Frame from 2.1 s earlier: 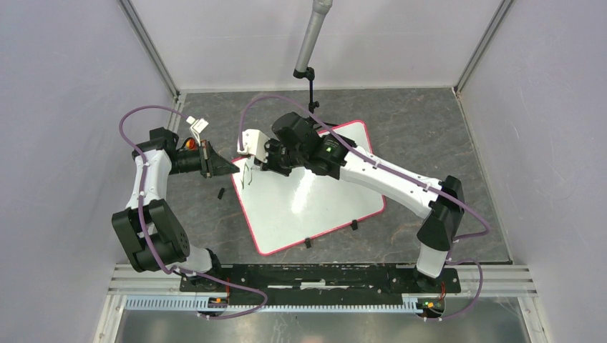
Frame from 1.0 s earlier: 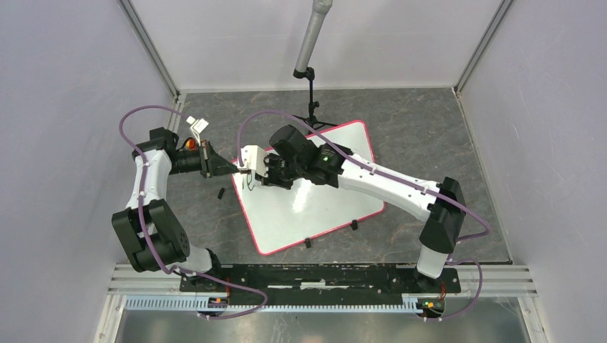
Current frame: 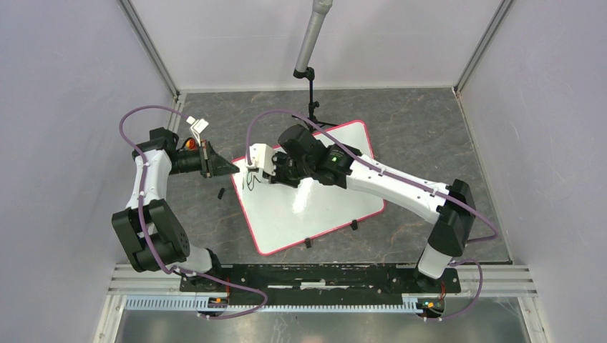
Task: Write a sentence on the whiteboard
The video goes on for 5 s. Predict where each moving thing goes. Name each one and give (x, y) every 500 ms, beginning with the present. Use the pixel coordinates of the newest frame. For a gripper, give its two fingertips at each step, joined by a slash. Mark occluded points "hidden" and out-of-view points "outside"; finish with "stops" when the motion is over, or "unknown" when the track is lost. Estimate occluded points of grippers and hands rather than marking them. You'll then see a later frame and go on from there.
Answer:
black marker: (267, 176) (269, 163) (268, 174) (268, 175) (271, 169) (273, 169) (276, 171) (282, 173) (287, 175) stops
robot's left gripper: (239, 169)/(239, 169) (239, 169)/(239, 169) (239, 169)/(239, 169) (239, 169)/(239, 169) (239, 169)/(239, 169) (238, 169)/(239, 169) (239, 169)/(239, 169) (236, 166)/(240, 168) (245, 163)/(248, 165) (256, 167)/(258, 168) (257, 167)/(258, 168)
robot's right gripper: (274, 178)/(274, 176) (275, 164)/(275, 162) (275, 176)/(275, 174) (275, 176)/(276, 174) (277, 165)/(277, 163) (280, 175)/(281, 173) (279, 161)/(279, 160) (283, 166)/(283, 164) (291, 175)/(291, 172) (295, 177)/(295, 175) (294, 171)/(294, 169)

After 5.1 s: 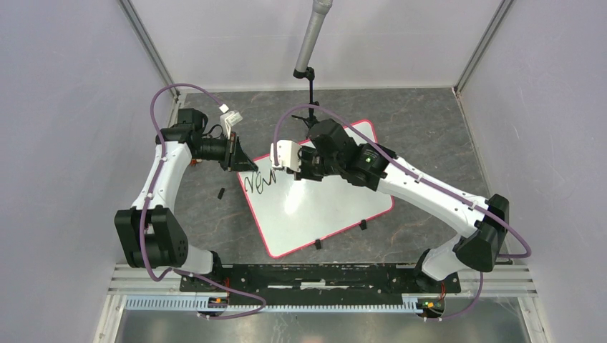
robot's right gripper: (294, 169)/(294, 167) (293, 168)/(293, 166) (294, 166)/(294, 164) (295, 165)/(295, 163) (299, 174)/(299, 172) (295, 181)/(295, 179) (292, 165)/(292, 163) (294, 163)/(295, 161) (306, 168)/(307, 166) (305, 170)/(306, 168) (303, 174)/(304, 172)

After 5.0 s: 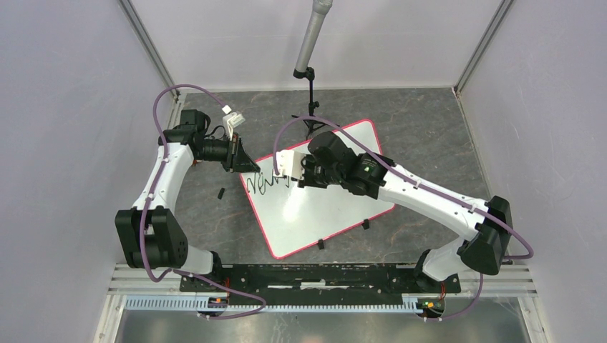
robot's right gripper: (303, 174)/(303, 172) (307, 175)/(307, 173) (308, 169)/(308, 167) (306, 169)/(306, 167) (311, 163)/(312, 161) (310, 166)/(310, 164) (310, 165)/(310, 163) (313, 168)/(313, 166) (314, 160)/(314, 158) (316, 170)/(316, 169) (308, 179)/(308, 178)

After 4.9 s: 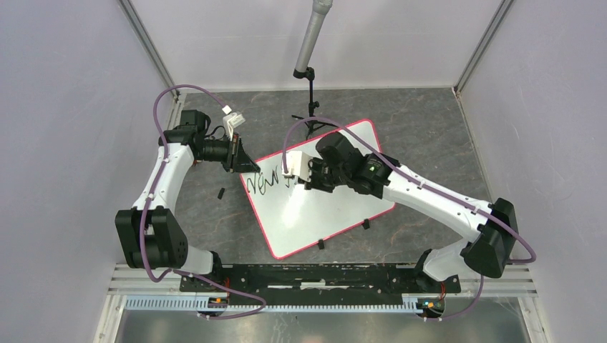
robot's right gripper: (308, 181)/(308, 179) (321, 164)/(321, 162) (320, 163)/(320, 161) (318, 164)/(319, 163) (321, 167)/(321, 165) (321, 174)/(321, 172) (316, 176)/(316, 174) (330, 162)/(330, 160) (330, 162)/(330, 160) (333, 159)/(334, 157) (334, 168)/(334, 166)

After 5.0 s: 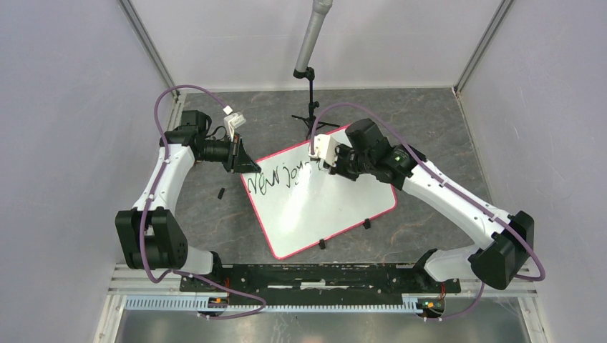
black marker: (325, 167) (325, 159) (323, 156) (325, 156) (328, 162) (329, 163) (329, 157) (332, 162) (339, 153) (338, 152) (347, 144)
robot's right gripper: (334, 168)/(334, 166) (335, 159)/(335, 157) (332, 157)/(332, 155) (333, 156)/(334, 154) (335, 160)/(336, 159) (335, 163)/(336, 161) (338, 156)/(338, 154) (340, 161)/(340, 159) (343, 156)/(344, 154) (346, 153)/(347, 151) (355, 147)/(356, 145)

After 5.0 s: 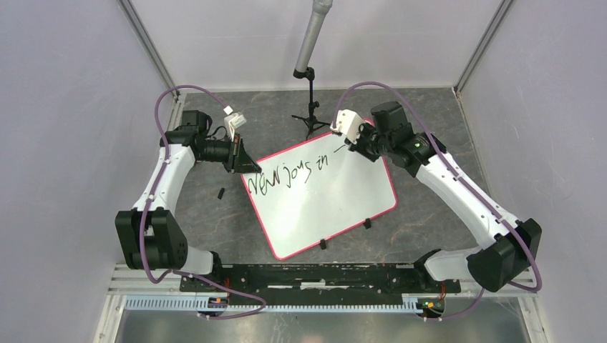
robot's right gripper: (357, 146)/(357, 144) (352, 138)/(353, 137) (352, 145)/(352, 143) (356, 159)/(357, 157) (359, 142)/(360, 141) (357, 139)/(358, 137) (361, 150)/(361, 148) (362, 155)/(362, 153) (360, 144)/(361, 142) (365, 150)/(365, 148) (365, 146)/(366, 144)

